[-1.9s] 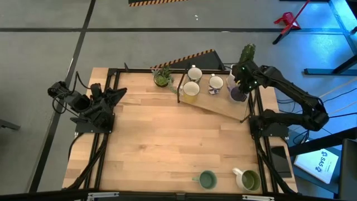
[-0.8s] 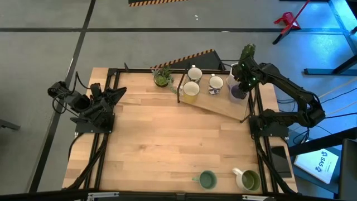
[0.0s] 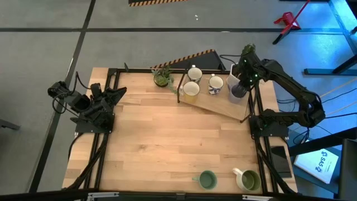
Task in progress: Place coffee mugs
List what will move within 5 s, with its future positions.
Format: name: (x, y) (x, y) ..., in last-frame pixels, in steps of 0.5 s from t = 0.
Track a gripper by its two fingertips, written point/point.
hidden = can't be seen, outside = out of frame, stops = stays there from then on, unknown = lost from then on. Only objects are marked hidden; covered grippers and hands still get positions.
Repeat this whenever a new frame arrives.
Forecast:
white mug with olive interior: (248, 180) (248, 180) (248, 180) (248, 180) (248, 180) (248, 180) (248, 180) (249, 181) (240, 161) (233, 132) (233, 113)
robot's right gripper: (239, 85)/(242, 82) (245, 103)/(247, 101) (249, 104)/(250, 101) (230, 118)/(229, 113) (244, 164)/(243, 159) (253, 176)/(253, 171) (251, 175)/(251, 171) (252, 172)/(252, 172) (240, 158)/(240, 158) (234, 123)/(234, 123) (236, 102)/(236, 102)

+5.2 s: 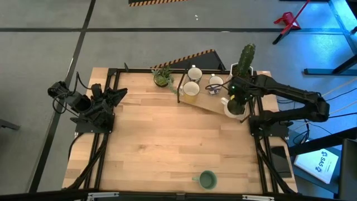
teal green mug: (207, 180) (207, 180) (207, 180) (207, 180) (207, 180) (207, 180) (207, 180) (207, 180) (208, 180) (211, 178) (211, 173)
robot's right gripper: (237, 100)/(237, 100) (235, 101)/(235, 101) (236, 99)/(236, 99) (236, 98)/(236, 98) (235, 100)/(236, 98) (235, 98)/(236, 95) (216, 132)/(215, 129) (211, 171)/(210, 167) (211, 173)/(210, 169) (211, 172)/(210, 168) (211, 167)/(211, 167)

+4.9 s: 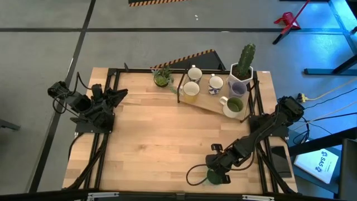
teal green mug: (213, 177) (204, 157) (211, 136) (208, 117) (211, 106) (211, 105) (210, 103) (210, 102) (210, 101) stops
robot's right gripper: (212, 169)/(212, 168) (205, 150)/(205, 150) (214, 129)/(214, 129) (213, 111)/(213, 111) (216, 101)/(216, 101) (214, 99)/(214, 99) (215, 97)/(215, 97) (215, 96)/(215, 95) (215, 95)/(216, 94) (215, 94)/(217, 92) (215, 93)/(218, 90)

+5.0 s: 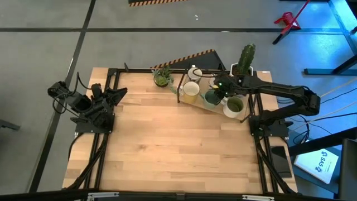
robot's left gripper: (126, 89)/(126, 91) (126, 90)/(126, 92) (126, 89)/(126, 91) (121, 100)/(118, 104) (120, 102)/(117, 106) (122, 102)/(120, 107) (128, 113)/(126, 118) (137, 121)/(136, 126) (136, 130)/(133, 134) (135, 134)/(131, 138) (137, 129)/(134, 134)
robot's right gripper: (215, 93)/(218, 90) (219, 89)/(222, 86) (249, 90)/(249, 83) (249, 99)/(249, 92) (233, 116)/(232, 109) (256, 107)/(257, 99) (245, 138)/(243, 131) (233, 133)/(232, 127) (230, 135)/(229, 129) (232, 137)/(230, 131) (232, 139)/(230, 132)

